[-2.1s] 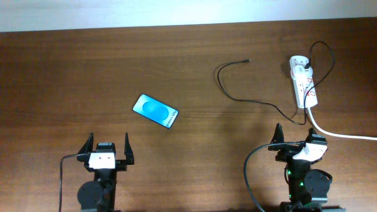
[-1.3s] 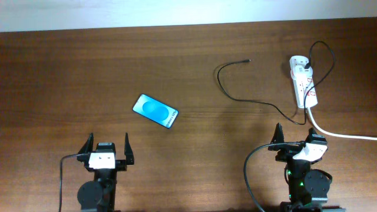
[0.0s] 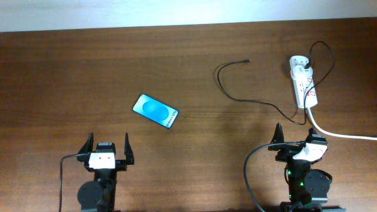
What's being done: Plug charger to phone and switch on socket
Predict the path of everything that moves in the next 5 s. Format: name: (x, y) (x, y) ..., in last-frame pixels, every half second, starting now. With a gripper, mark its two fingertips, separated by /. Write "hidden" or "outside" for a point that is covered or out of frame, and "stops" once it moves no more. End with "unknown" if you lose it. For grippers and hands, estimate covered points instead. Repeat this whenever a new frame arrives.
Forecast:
blue-screen smartphone: (156, 111) (156, 111) (156, 111) (156, 111) (156, 111) (156, 111) (156, 111) (155, 113) (174, 111) (192, 109) (197, 110)
robot's left gripper: (93, 135)/(126, 134) (93, 135)/(126, 134) (103, 131)/(135, 135) (122, 107)/(149, 114) (121, 87)/(151, 78) (137, 101)/(158, 85) (146, 121)/(162, 101) (150, 122)/(161, 105) (165, 117)/(179, 104) (188, 119)/(199, 102) (194, 117)/(203, 98)

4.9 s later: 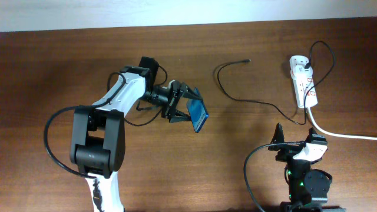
blue-screen smartphone: (197, 110) (198, 110) (197, 109) (197, 109) (198, 108) (201, 107) (242, 101) (241, 93) (205, 89) (190, 90) (185, 93)
robot's left gripper: (193, 117)/(202, 99) (194, 117)/(202, 98) (194, 115)/(202, 98) (194, 115)/(202, 98) (194, 115)/(202, 98) (193, 116)/(203, 94) (121, 78)/(127, 58) (125, 93)/(143, 73) (168, 101)/(175, 74) (183, 98)/(189, 78) (182, 94)/(186, 82)
robot's right gripper: (279, 124)/(310, 129) (271, 122)/(274, 126) (255, 95)/(273, 102) (189, 111)/(216, 112) (192, 112)/(203, 112) (198, 112)/(199, 112) (247, 105)/(247, 105) (252, 100)/(253, 101) (204, 85)/(204, 85) (192, 100)/(192, 100) (189, 97)/(189, 99)

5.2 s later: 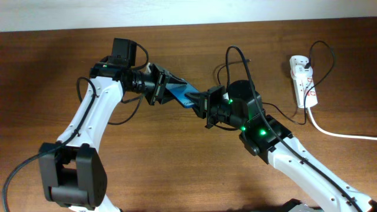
blue-screen smartphone: (184, 94) (183, 93) (184, 94) (181, 112) (181, 107) (180, 106) (179, 106) (179, 105) (182, 95) (188, 75) (193, 63)
black charger cable: (274, 105) (274, 105) (274, 105) (274, 105) (274, 105) (274, 105) (285, 108) (295, 112) (287, 113) (272, 115) (271, 119)
robot's left gripper: (181, 94)/(185, 82) (182, 91)/(184, 85) (180, 89)/(181, 88) (179, 107)/(180, 106) (181, 101)/(182, 100) (180, 100)/(181, 99) (179, 100)/(180, 99) (178, 100)/(179, 99) (186, 79)/(186, 78) (191, 67)/(191, 66) (202, 56)/(202, 55)
robot's right gripper: (187, 95)/(187, 97) (185, 94)/(185, 96) (185, 85)/(195, 107) (234, 114)/(250, 124) (240, 61)/(253, 72) (229, 55)/(238, 64) (241, 98)/(242, 98) (231, 100)/(241, 102) (232, 103)/(232, 103) (211, 118)/(211, 118) (198, 116)/(199, 116)

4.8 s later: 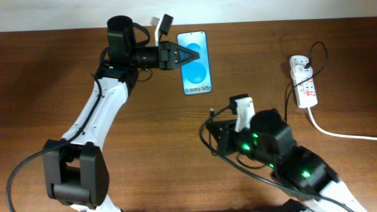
blue-screen smartphone: (194, 63) (190, 62) (191, 65) (192, 66) (191, 66) (189, 64) (193, 65) (191, 65) (190, 65) (198, 85) (206, 105)
black charger cable: (272, 118) (269, 119) (267, 120) (267, 120) (267, 119) (266, 119) (267, 118) (266, 118) (263, 118) (266, 121) (269, 124)
robot's left gripper: (197, 55)/(197, 55) (193, 54)/(193, 54) (195, 57)/(195, 57) (196, 59)/(197, 58) (195, 58)/(195, 58) (193, 57)/(193, 57) (196, 58)/(196, 58) (196, 58)/(196, 58) (196, 59)/(196, 59) (242, 69)/(242, 69) (209, 99)/(210, 99)
robot's right gripper: (208, 124)/(209, 124) (196, 112)/(196, 112) (190, 113)/(191, 113) (190, 114)/(190, 114) (191, 113)/(191, 113) (188, 106)/(190, 106) (193, 116)/(213, 107) (188, 110)/(188, 109) (177, 109)/(183, 106) (268, 104)/(310, 100) (263, 98)/(306, 97)

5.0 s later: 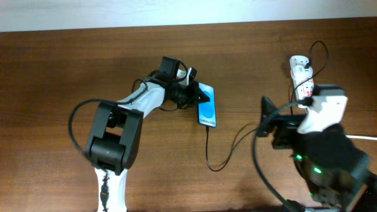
blue-screen smartphone: (206, 105) (200, 110) (197, 111) stops
robot's left gripper: (209, 99)/(210, 99) (199, 107)/(205, 105) (189, 107)/(210, 100) (182, 106)/(203, 99) (118, 73)/(144, 61) (68, 89)/(103, 73) (61, 91)/(96, 74) (61, 92)/(96, 75) (61, 93)/(97, 77) (61, 104)/(101, 91) (87, 108)/(118, 96)
robot's right gripper: (263, 98)/(306, 97) (240, 92)/(280, 92) (240, 92)/(280, 93) (228, 96)/(254, 94) (320, 88)/(320, 88) (316, 71)/(316, 71) (311, 76)/(311, 76) (309, 79)/(309, 79) (306, 81)/(306, 81) (355, 87)/(355, 87) outside

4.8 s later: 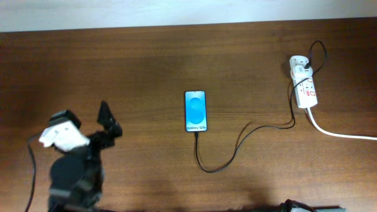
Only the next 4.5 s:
robot's left gripper: (68, 114)/(103, 102) (62, 143)/(93, 124) (83, 142)/(109, 128) (89, 155)/(116, 141) (89, 155)/(116, 141) (89, 155)/(116, 141) (89, 155)/(116, 141) (95, 135)/(127, 133) stops
robot's right gripper: outside outside outside outside (300, 118)/(321, 127) (273, 125)/(301, 128) stops

